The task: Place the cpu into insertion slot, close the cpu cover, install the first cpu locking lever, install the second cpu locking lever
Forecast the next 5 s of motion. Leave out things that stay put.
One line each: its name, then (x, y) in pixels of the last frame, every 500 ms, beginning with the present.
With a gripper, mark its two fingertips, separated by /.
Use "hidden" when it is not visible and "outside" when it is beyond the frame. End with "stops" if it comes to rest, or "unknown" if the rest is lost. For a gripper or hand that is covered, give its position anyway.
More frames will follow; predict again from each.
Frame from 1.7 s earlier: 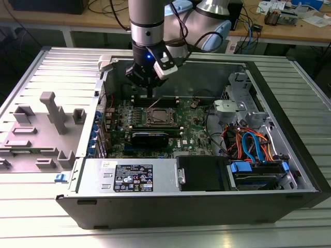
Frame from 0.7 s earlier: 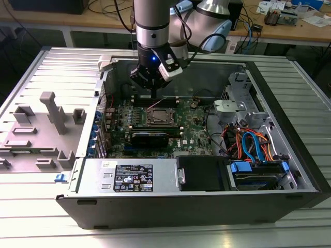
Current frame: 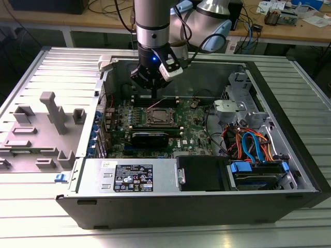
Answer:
gripper: (154, 97)/(154, 97) (155, 98)/(155, 98) (156, 99)/(155, 99) (156, 99)/(156, 99) (157, 99)/(157, 99) (158, 99)/(158, 99) (159, 100)/(159, 100) (162, 100)/(161, 100) stops

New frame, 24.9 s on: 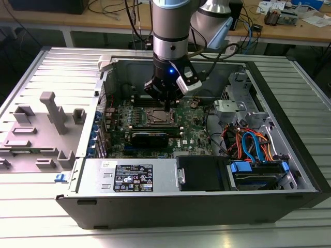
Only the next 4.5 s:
gripper: (167, 110)/(167, 110) (167, 112)/(167, 112) (167, 115)/(167, 115) (167, 116)/(167, 116) (167, 116)/(167, 116) (167, 116)/(167, 116) (166, 116)/(166, 116) (163, 116)/(163, 116) (163, 119)/(162, 119) (160, 120)/(160, 120)

